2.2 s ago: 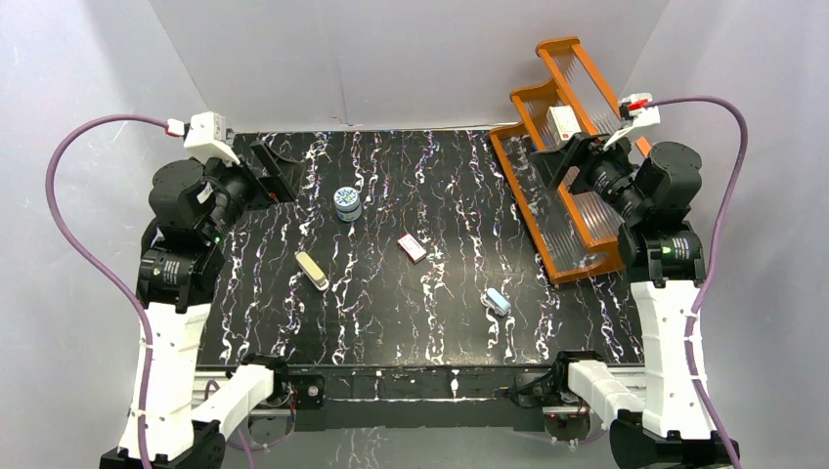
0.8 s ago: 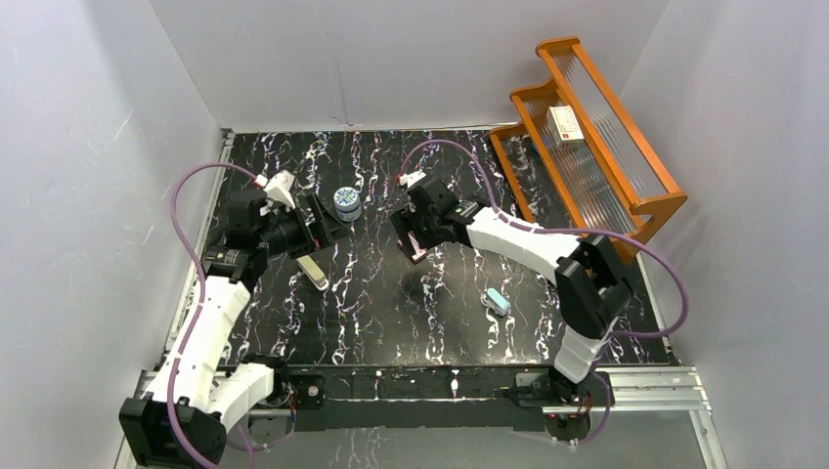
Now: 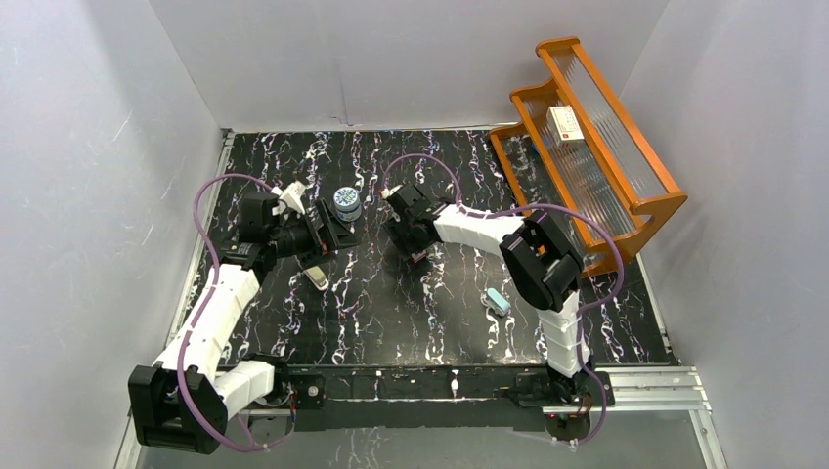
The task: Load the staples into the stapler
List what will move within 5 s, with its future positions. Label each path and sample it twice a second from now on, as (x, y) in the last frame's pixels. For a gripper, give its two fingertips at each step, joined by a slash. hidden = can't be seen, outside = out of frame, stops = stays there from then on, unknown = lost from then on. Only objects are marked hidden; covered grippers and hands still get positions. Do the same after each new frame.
red and white staple box: (413, 250) (411, 259) (409, 267) (408, 274) (407, 280) (405, 281) stops
robot's left gripper: (337, 255)/(360, 240) (347, 261)/(363, 246) (375, 275)/(384, 264) (386, 275)/(396, 267) (391, 269)/(394, 267) (396, 272)/(398, 270) (395, 277)/(398, 274) (393, 282)/(397, 279) stops
robot's right gripper: (405, 255)/(422, 245) (407, 259)/(416, 250) (408, 278)/(414, 268) (405, 282)/(410, 271) (404, 283)/(409, 272) (405, 286)/(410, 275) (403, 288)/(408, 276) (399, 288)/(407, 269) stops

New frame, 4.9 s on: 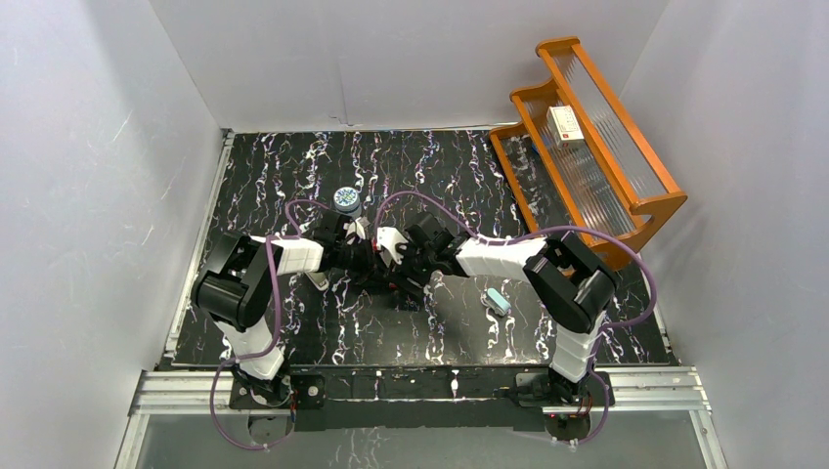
red and white staple box: (400, 282) (400, 279) (399, 279) (399, 279) (399, 279) (397, 278) (382, 276) (376, 274) stops
robot's left gripper: (392, 283)/(396, 280) (387, 281)/(394, 276) (387, 281)/(393, 276) (385, 281)/(391, 277) (388, 274)/(391, 272) (390, 277)/(391, 276) (375, 274)/(376, 273) (358, 269)/(362, 267) (343, 250)/(361, 242) (339, 278)/(363, 267) (340, 283)/(363, 272)
robot's right gripper: (401, 290)/(408, 269) (421, 289)/(427, 269) (415, 290)/(420, 270) (414, 286)/(417, 274) (414, 286)/(417, 274) (414, 286)/(417, 274) (414, 286)/(417, 274) (415, 288)/(419, 271) (410, 273)/(424, 251) (397, 282)/(413, 279) (399, 289)/(411, 289)

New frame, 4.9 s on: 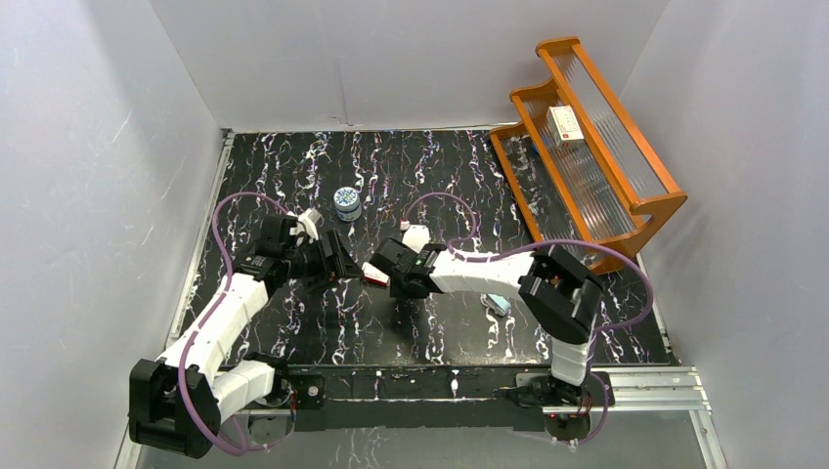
robot's left gripper: (340, 283)/(362, 273) (340, 283)/(363, 272) (340, 285)/(363, 274) (351, 281)/(367, 269) (353, 259)/(363, 252) (361, 261)/(365, 259) (362, 259)/(363, 259) (347, 256)/(353, 252) (325, 252)/(339, 244) (292, 255)/(316, 238) (245, 263)/(272, 236)
robot's right gripper: (400, 291)/(411, 291) (401, 285)/(413, 286) (399, 272)/(413, 274) (397, 269)/(408, 271) (399, 275)/(410, 275) (397, 275)/(408, 275) (398, 273)/(408, 273) (402, 261)/(413, 261) (391, 250)/(405, 249) (370, 268)/(392, 257) (318, 284)/(338, 271)

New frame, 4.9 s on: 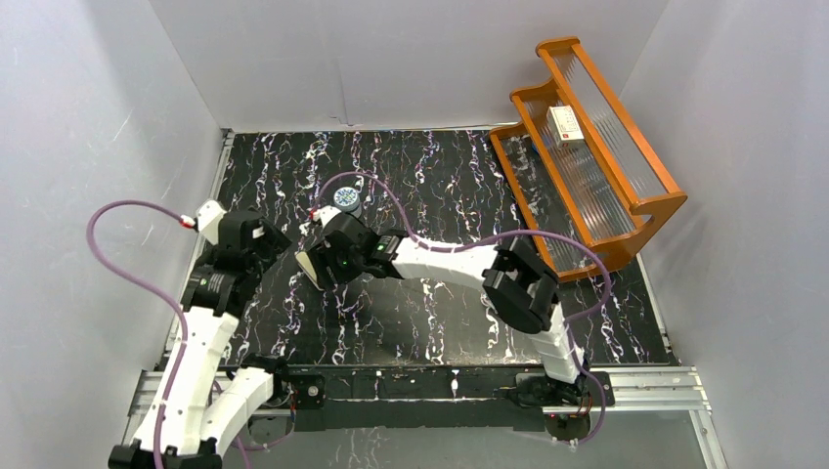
beige stapler: (311, 269) (311, 269) (328, 278) (400, 279) (437, 285) (430, 285) (422, 285) (418, 284) (416, 285) (421, 273) (420, 271)
robot's left gripper: (251, 262)/(278, 235) (238, 267)/(265, 238) (245, 262)/(272, 233) (305, 243)/(331, 225) (376, 288)/(397, 276) (405, 302)/(416, 295) (411, 298)/(418, 294) (413, 301)/(416, 299) (409, 303)/(411, 302) (407, 295)/(408, 295) (404, 292)/(406, 293)
robot's right gripper: (321, 283)/(342, 270) (311, 281)/(324, 273) (330, 289)/(340, 283) (402, 294)/(414, 292) (434, 291)/(445, 295) (426, 288)/(434, 294) (419, 288)/(426, 294) (416, 285)/(423, 291) (425, 282)/(432, 288) (445, 259)/(453, 265) (447, 251)/(455, 256)

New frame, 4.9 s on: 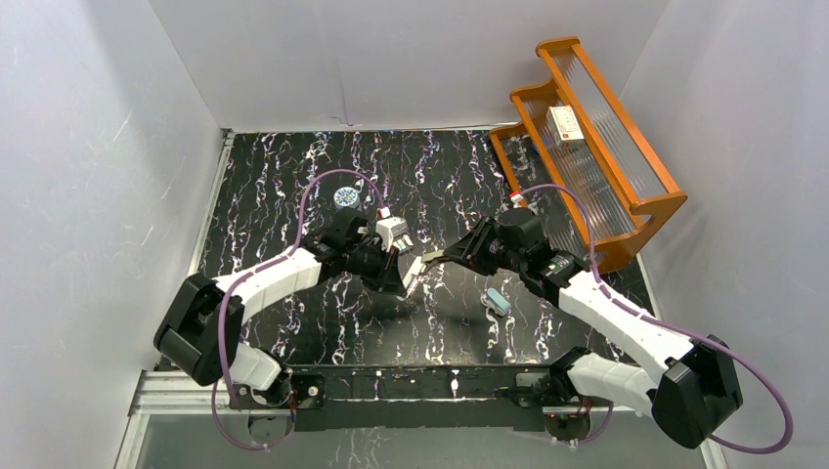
robot's left gripper: (404, 293)/(406, 294) (405, 294)/(406, 295) (409, 288)/(411, 287) (412, 281)/(414, 281) (412, 281)/(414, 281) (408, 285)/(410, 285) (410, 291)/(412, 290) (412, 294)/(414, 294) (414, 294)/(417, 294) (417, 288)/(419, 288) (420, 283)/(422, 282)
robot's right gripper: (447, 251)/(455, 256) (448, 248)/(457, 255) (436, 253)/(455, 264) (414, 277)/(430, 285) (428, 270)/(435, 275) (452, 254)/(458, 259) (458, 247)/(463, 251) (457, 248)/(462, 253) (451, 256)/(459, 263) (440, 256)/(455, 269) (430, 256)/(448, 271)

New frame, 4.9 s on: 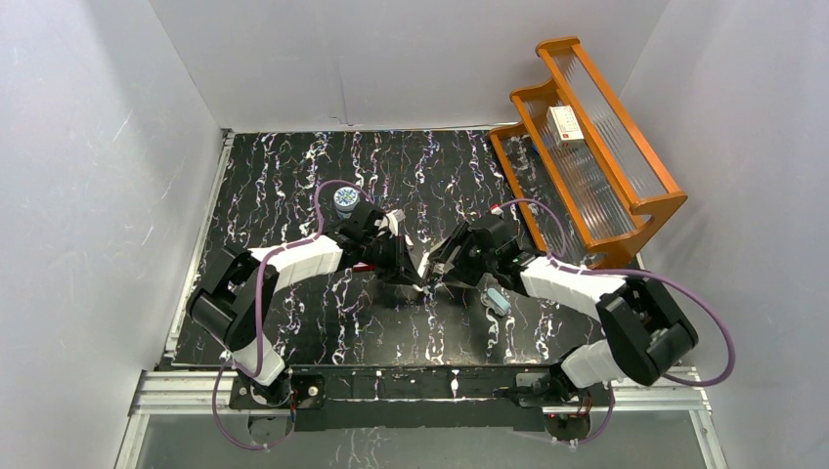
beige stapler: (431, 266) (430, 265) (429, 264) (429, 263) (432, 262) (438, 257) (435, 251) stops
robot's left gripper: (420, 284)/(422, 283) (421, 281)/(423, 280) (420, 283)/(422, 282) (421, 282)/(423, 281) (416, 284)/(424, 281) (392, 265)/(407, 261) (350, 271)/(382, 264) (341, 283)/(375, 275) (343, 280)/(377, 274) (347, 277)/(382, 274) (375, 273)/(405, 273)
robot's right gripper: (431, 256)/(448, 271) (423, 245)/(440, 259) (429, 245)/(441, 255) (432, 243)/(440, 249) (435, 240)/(443, 245) (439, 237)/(449, 240) (432, 234)/(442, 236) (429, 235)/(440, 236) (421, 235)/(448, 238) (438, 236)/(470, 236) (471, 282)/(502, 278)

